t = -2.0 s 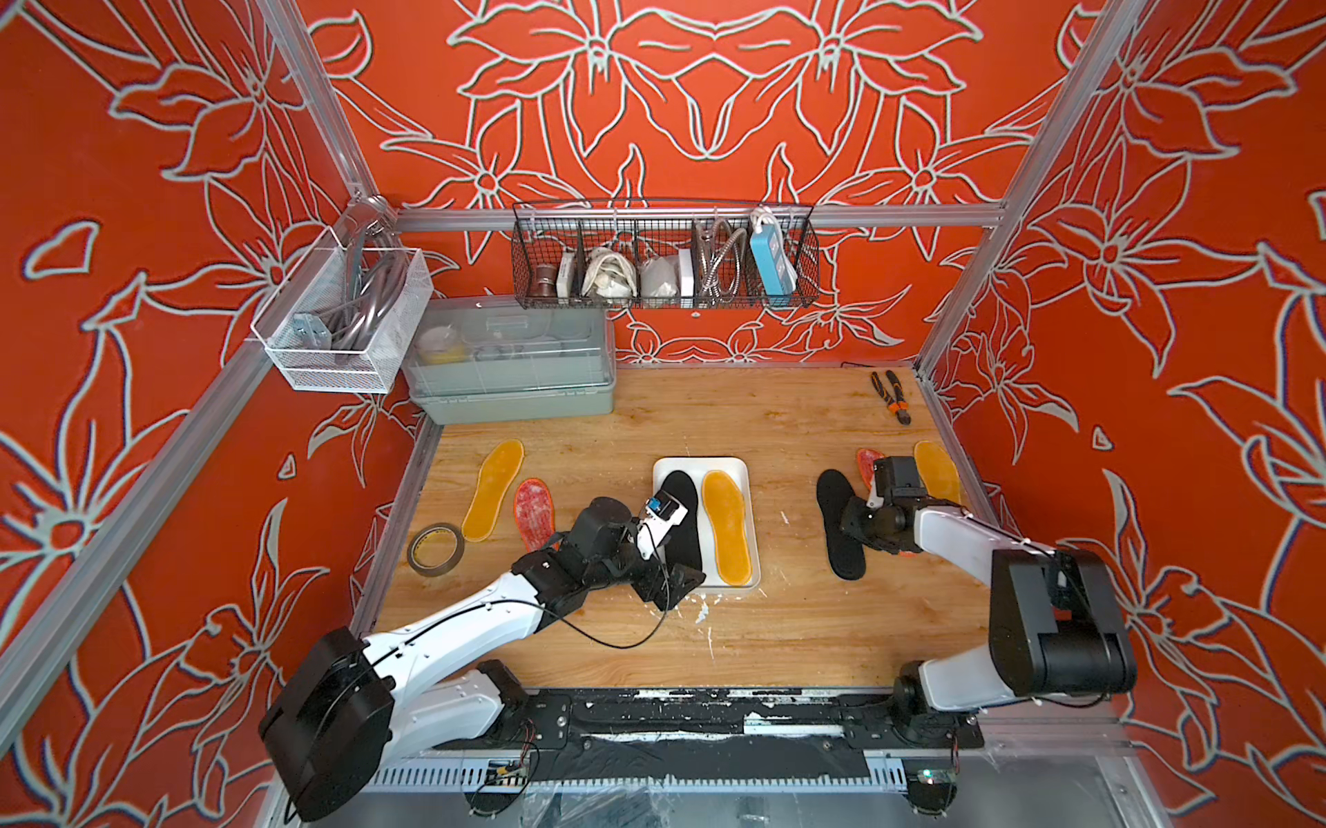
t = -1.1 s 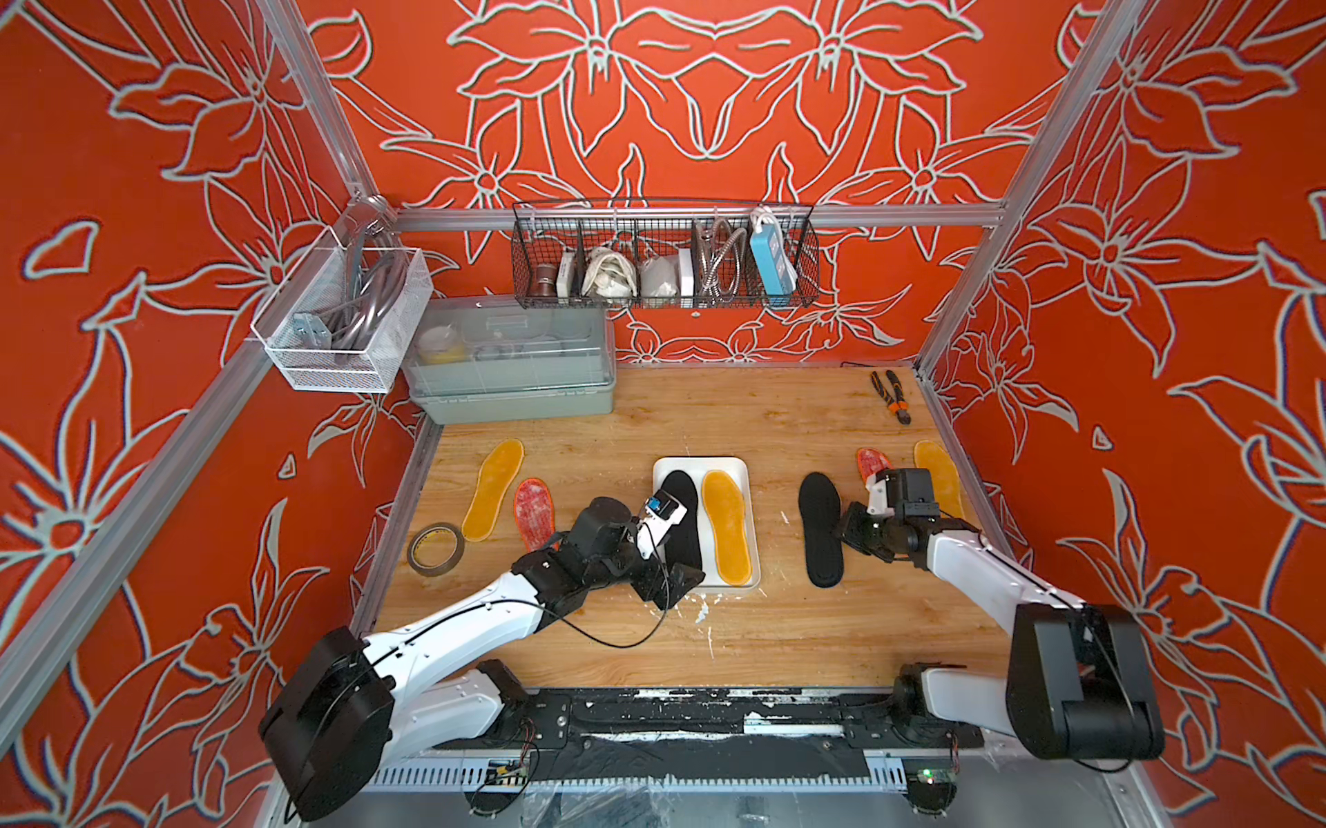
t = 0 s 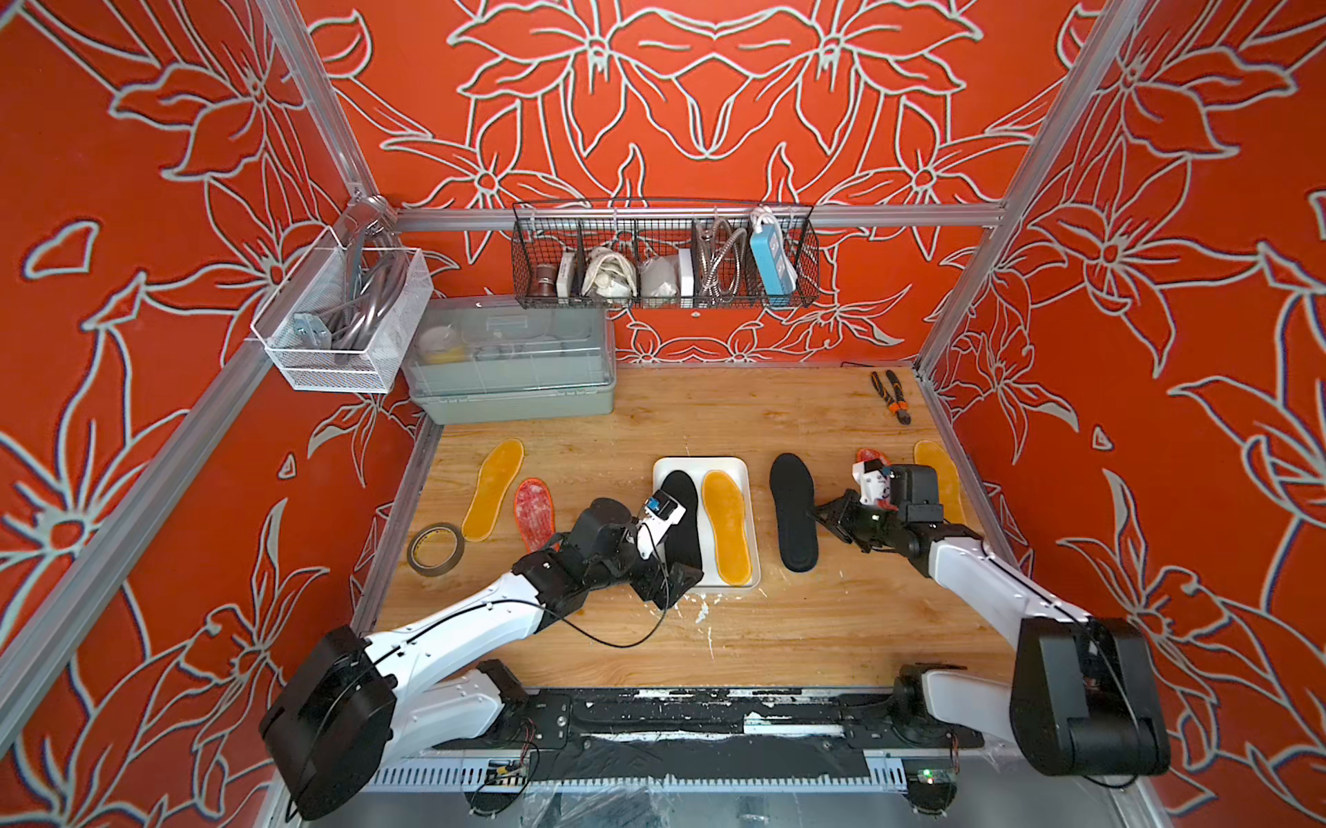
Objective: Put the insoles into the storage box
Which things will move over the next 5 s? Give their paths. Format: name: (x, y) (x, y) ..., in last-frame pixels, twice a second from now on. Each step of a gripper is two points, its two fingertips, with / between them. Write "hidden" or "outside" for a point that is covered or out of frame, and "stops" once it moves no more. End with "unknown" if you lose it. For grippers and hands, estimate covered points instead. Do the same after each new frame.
black insole: (793, 511) (765, 503) (740, 511) (729, 515) stops
left gripper: (704, 575)/(667, 609) (702, 573)/(665, 607) (700, 571)/(663, 607) (700, 571)/(663, 607) (700, 571)/(663, 607) (700, 571)/(663, 607) (700, 571)/(663, 607) (664, 548)/(638, 582) (585, 506)/(580, 537) (561, 510)/(554, 534) (556, 516)/(549, 532)
right gripper: (812, 509)/(814, 515) (785, 503)/(787, 509) (760, 509)/(762, 515) (748, 513)/(750, 520) (748, 513)/(750, 520) (746, 513)/(748, 520) (746, 511)/(748, 521) (752, 505)/(768, 530) (763, 528)/(787, 563) (770, 539)/(794, 580) (775, 536)/(797, 580)

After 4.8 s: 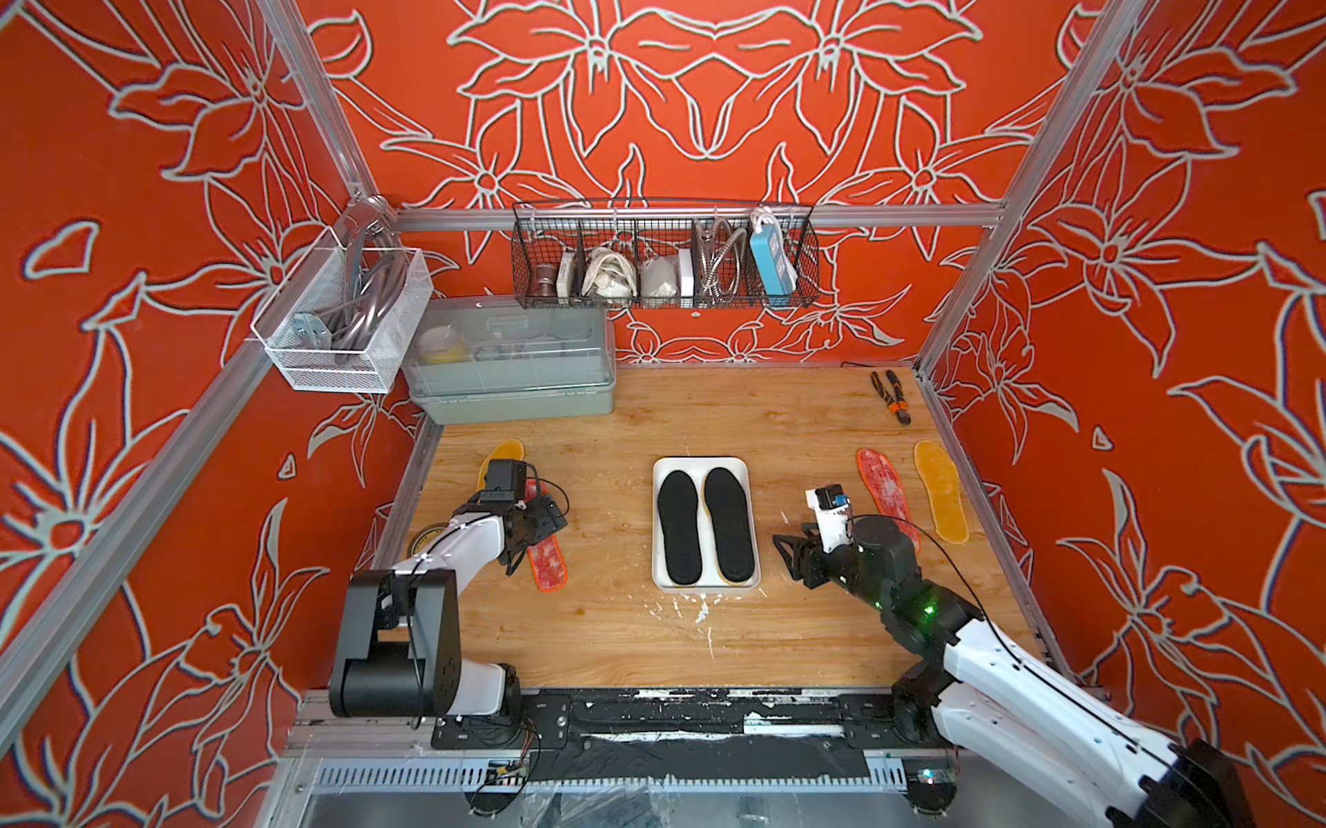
red patterned insole: (541, 534) (558, 526) (572, 519) (586, 514) (596, 515) (603, 515) (610, 515) (644, 512) (677, 509) (675, 520) (675, 523)
left gripper: (559, 511)/(551, 534) (553, 521)/(549, 529) (562, 517)/(559, 525) (573, 514)/(571, 521) (584, 515)/(582, 520) (590, 515)/(588, 520) (594, 517)/(590, 524) (612, 524)/(601, 547) (630, 532)/(611, 569) (628, 544)/(605, 586) (624, 541)/(603, 584)
right gripper: (773, 536)/(796, 580) (774, 535)/(797, 578) (758, 530)/(782, 568) (715, 511)/(739, 537) (655, 509)/(667, 525) (613, 510)/(617, 517) (618, 510)/(622, 517) (653, 506)/(656, 512) (688, 501)/(690, 507) (686, 511)/(688, 517) (684, 513)/(686, 519)

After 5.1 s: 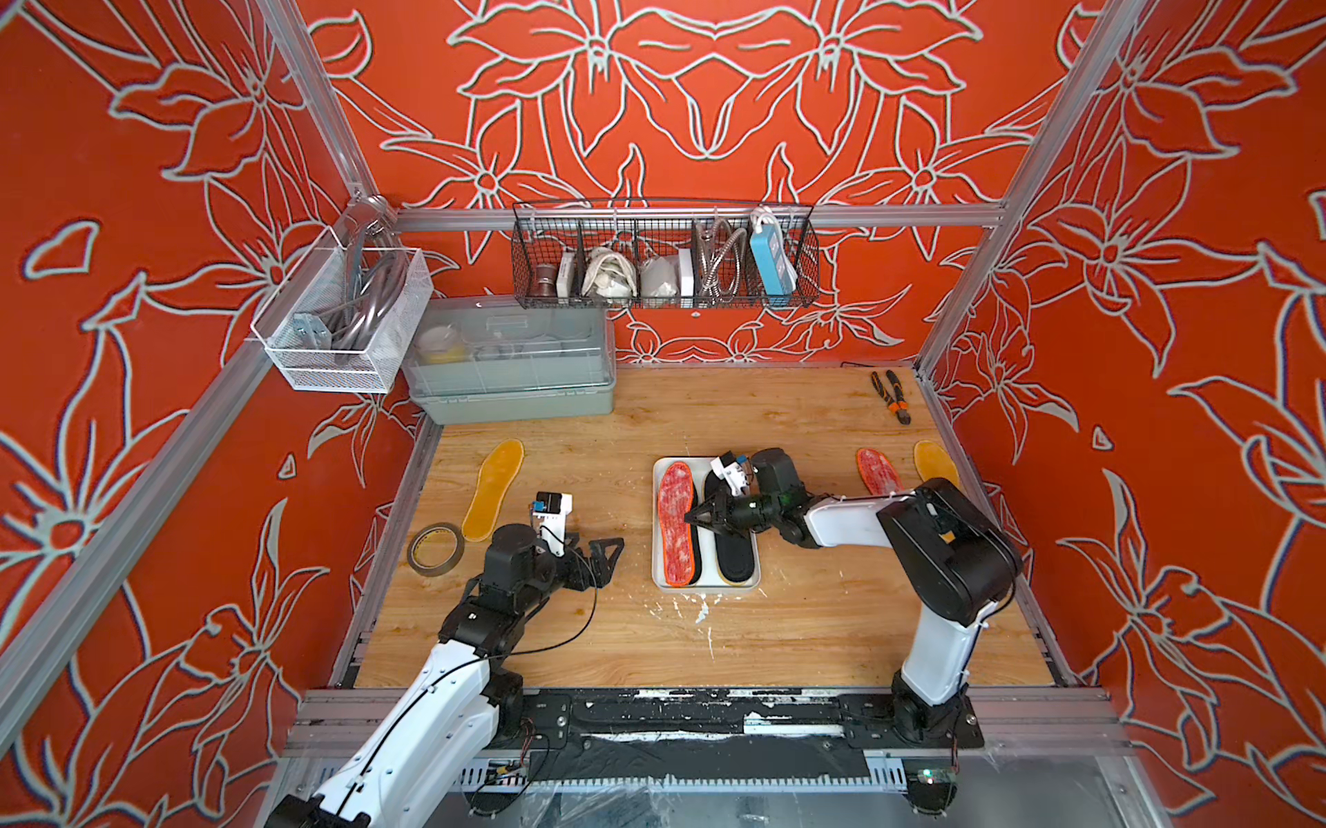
red patterned insole: (887, 499) (887, 499) (887, 499) (887, 499) (887, 499) (852, 493) (825, 515) (818, 522) (820, 519) stops
left gripper: (624, 540)/(603, 584) (622, 539)/(603, 582) (620, 538)/(601, 582) (678, 532)/(654, 575) (742, 542)/(713, 579) (737, 535)/(710, 576) (745, 539)/(717, 577) (748, 555)/(716, 591) (748, 561)/(715, 596) (767, 554)/(740, 582) (793, 545)/(775, 562)
right gripper: (684, 513)/(686, 520) (684, 513)/(687, 521) (696, 499)/(706, 514) (797, 464)/(794, 490) (858, 462)/(852, 485) (842, 467)/(838, 486) (817, 488)/(822, 502) (827, 501)/(828, 512) (827, 500)/(826, 510) (821, 501)/(823, 510) (817, 505)/(820, 512)

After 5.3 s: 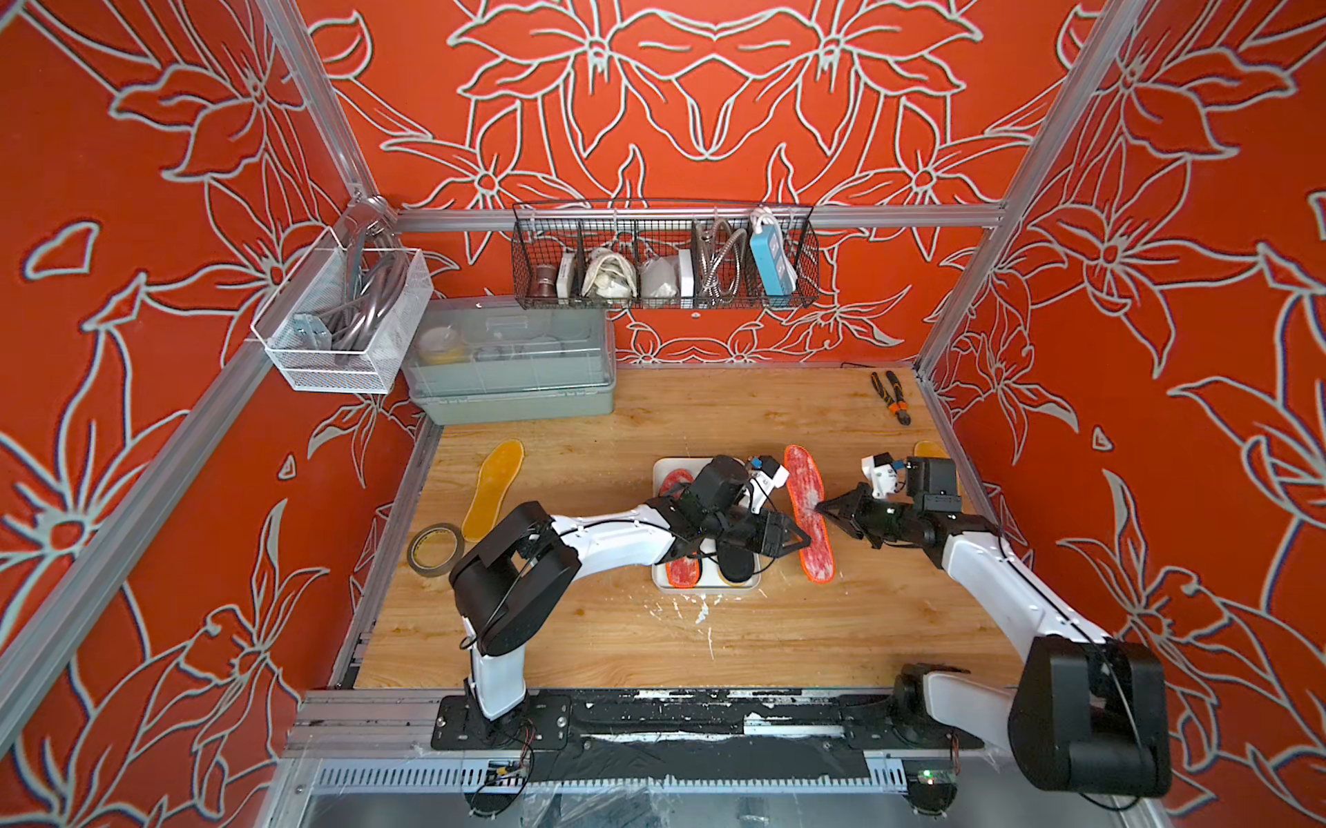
red patterned insole: (808, 511) (804, 511) (799, 509) (764, 499) (715, 509) (715, 517) (724, 519) stops
left gripper: (810, 538)/(798, 549) (808, 530)/(800, 538) (798, 522)/(794, 530) (760, 511)/(756, 516) (713, 515)/(711, 522) (715, 524)/(711, 530) (724, 525)/(720, 531) (728, 523)/(724, 531) (728, 519)/(724, 529) (729, 515)/(725, 528) (614, 470)/(612, 497)
right gripper: (814, 507)/(818, 513) (812, 506)/(816, 512) (808, 501)/(813, 511) (802, 508)/(817, 530) (779, 540)/(808, 575) (804, 528)/(825, 575) (804, 528)/(823, 574) (804, 528)/(823, 573) (804, 529)/(823, 573) (804, 530)/(823, 573) (766, 535)/(791, 573)

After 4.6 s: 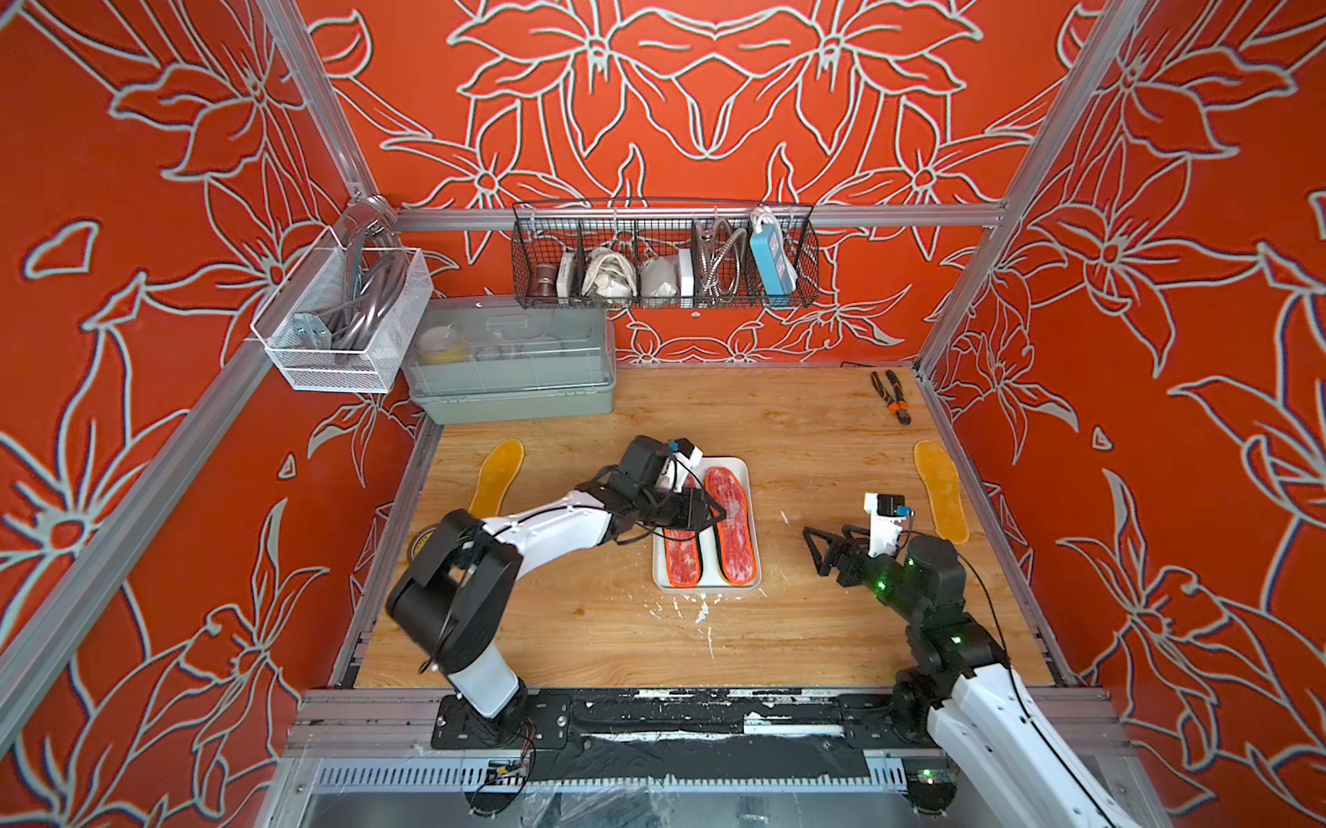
yellow insole: (493, 489) hidden (493, 489) (512, 509) (531, 530) (551, 544) (555, 543) (572, 537) (588, 531) stops
left gripper: (723, 503)/(721, 524) (586, 462)/(584, 491) (539, 447)/(539, 472) (555, 469)/(552, 490) (571, 490)/(566, 509) (593, 500)/(586, 517) (576, 514)/(569, 525) (566, 529)/(562, 538) (574, 529)/(570, 537) (578, 523)/(573, 533) (585, 517)/(581, 527)
right gripper: (804, 530)/(823, 573) (756, 536)/(783, 573) (746, 507)/(771, 544) (756, 518)/(780, 558) (767, 529)/(788, 571) stops

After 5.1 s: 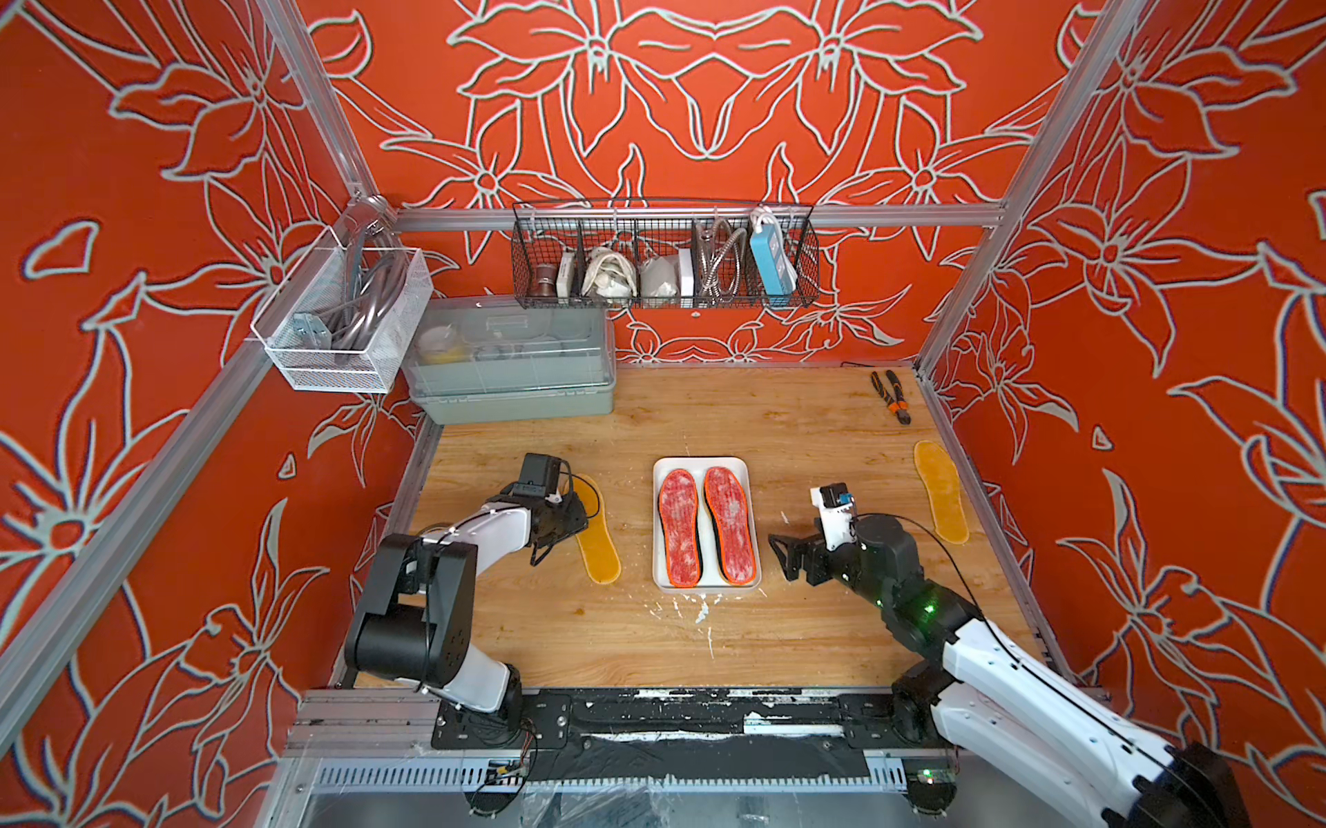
yellow insole: (593, 530) (601, 524) (615, 533) (619, 529) (638, 525) (656, 522) (675, 520) stops
left gripper: (586, 515)/(582, 526) (597, 507)/(593, 517) (603, 513)/(599, 521) (605, 511)/(601, 519) (623, 509)/(620, 517) (642, 506)/(639, 515) (661, 505)/(659, 513) (665, 503)/(663, 511) (667, 507)/(663, 517) (682, 490)/(671, 519) (740, 489)/(721, 532)
right gripper: (769, 536)/(791, 580) (771, 536)/(791, 580) (771, 536)/(791, 580) (771, 536)/(791, 579) (771, 535)/(791, 579) (771, 535)/(791, 578) (771, 534)/(791, 578) (771, 534)/(791, 578) (773, 534)/(791, 578) (782, 522)/(797, 562) (833, 447)/(827, 480)

